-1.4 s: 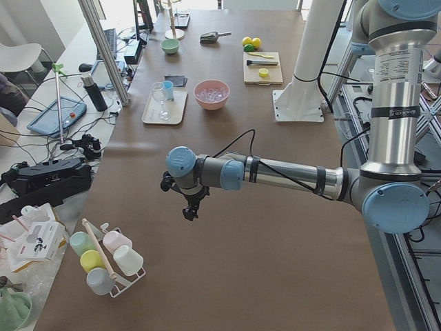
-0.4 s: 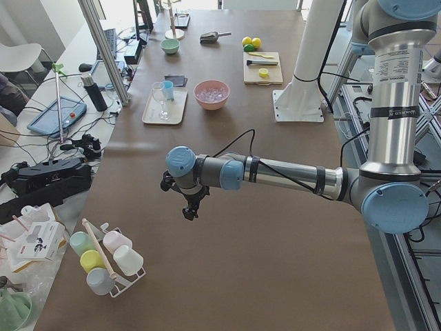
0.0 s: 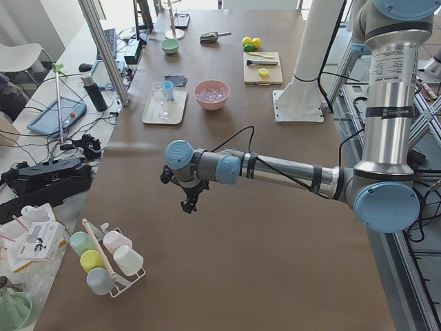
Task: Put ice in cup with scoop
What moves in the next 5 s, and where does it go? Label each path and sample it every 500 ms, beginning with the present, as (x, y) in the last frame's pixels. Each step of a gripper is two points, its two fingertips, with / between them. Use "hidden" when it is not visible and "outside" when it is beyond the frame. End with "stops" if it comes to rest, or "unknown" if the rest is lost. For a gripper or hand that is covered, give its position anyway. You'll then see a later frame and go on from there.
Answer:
robot's left gripper: (194, 208)/(206, 189) (192, 198)/(205, 180) (186, 170)/(203, 157) (200, 144)/(218, 137) (210, 138)/(228, 134) (211, 128)/(227, 126) (213, 119)/(229, 120) (210, 114)/(226, 116) (205, 112)/(221, 114) stops
robot's right gripper: (222, 9)/(223, 4) (222, 9)/(223, 4) (224, 10)/(225, 5) (221, 21)/(223, 15) (222, 31)/(225, 26) (224, 37)/(225, 32) (225, 41)/(226, 36) (225, 42)/(226, 38) (227, 41)/(227, 39) (228, 40)/(228, 39) (228, 38)/(227, 36)

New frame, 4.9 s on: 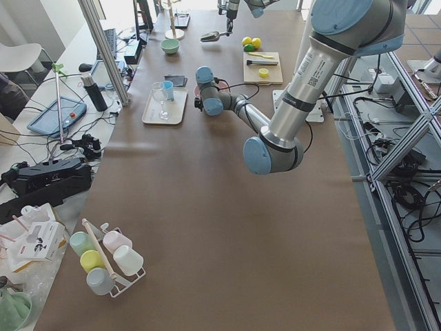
metal scoop: (213, 36) (210, 36) (207, 37) (205, 38) (208, 46) (211, 54) (213, 61) (212, 64) (212, 68) (212, 72) (213, 76)
robot's right gripper: (228, 39)/(228, 38) (222, 34)/(221, 32) (217, 29)/(215, 28) (218, 30)/(216, 29) (224, 36)/(220, 35) (223, 42)/(220, 41) (221, 43)/(217, 43) (218, 47)/(214, 47) (217, 48)/(213, 48) (218, 52)/(215, 52) (218, 59)/(214, 59)

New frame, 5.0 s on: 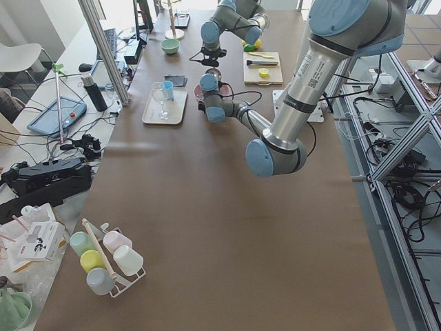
metal scoop: (213, 76) (213, 78) (214, 81) (214, 84) (216, 85) (217, 86) (216, 84) (214, 82) (214, 80) (214, 78) (206, 72)
robot's left gripper: (206, 113)/(221, 114) (206, 114)/(221, 115) (206, 116)/(222, 118) (207, 119)/(222, 120) (207, 121)/(222, 123) (206, 121)/(222, 123) (206, 121)/(222, 123) (206, 122)/(222, 123) stops
robot's right gripper: (218, 59)/(214, 59) (220, 64)/(216, 64) (220, 66)/(217, 66) (220, 71)/(217, 70) (222, 73)/(218, 72) (223, 77)/(219, 76) (221, 76)/(218, 75) (221, 73)/(217, 73) (223, 72)/(219, 72) (222, 68)/(219, 67) (215, 61)/(212, 60)

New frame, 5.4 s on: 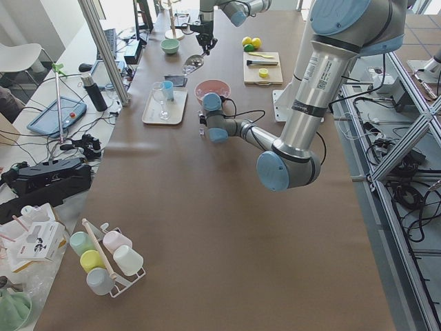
metal scoop: (194, 64) (188, 65) (182, 67) (176, 68) (175, 68) (174, 68) (175, 65) (178, 60) (189, 48) (202, 35) (211, 27)
robot's right gripper: (207, 57)/(204, 56) (195, 59)/(192, 58) (193, 59)/(191, 58) (194, 58)/(192, 57) (190, 58)/(188, 57) (189, 56)/(186, 55) (190, 55)/(187, 54) (194, 50)/(192, 49) (211, 34)/(209, 32) (226, 27)/(225, 25) (228, 31)/(228, 29)

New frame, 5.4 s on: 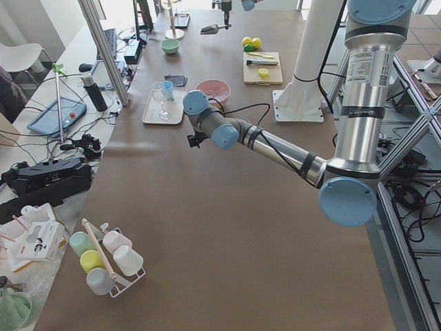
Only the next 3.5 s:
robot's left gripper: (199, 146)/(218, 138) (195, 181)/(212, 168) (188, 227)/(203, 206) (194, 244)/(204, 220) (199, 240)/(206, 215) stops
robot's right gripper: (228, 33)/(228, 32) (228, 35)/(228, 33) (228, 36)/(228, 35) (229, 36)/(229, 33) (232, 24)/(232, 20) (236, 10)/(234, 6) (238, 8)/(236, 3) (238, 7)/(236, 3)

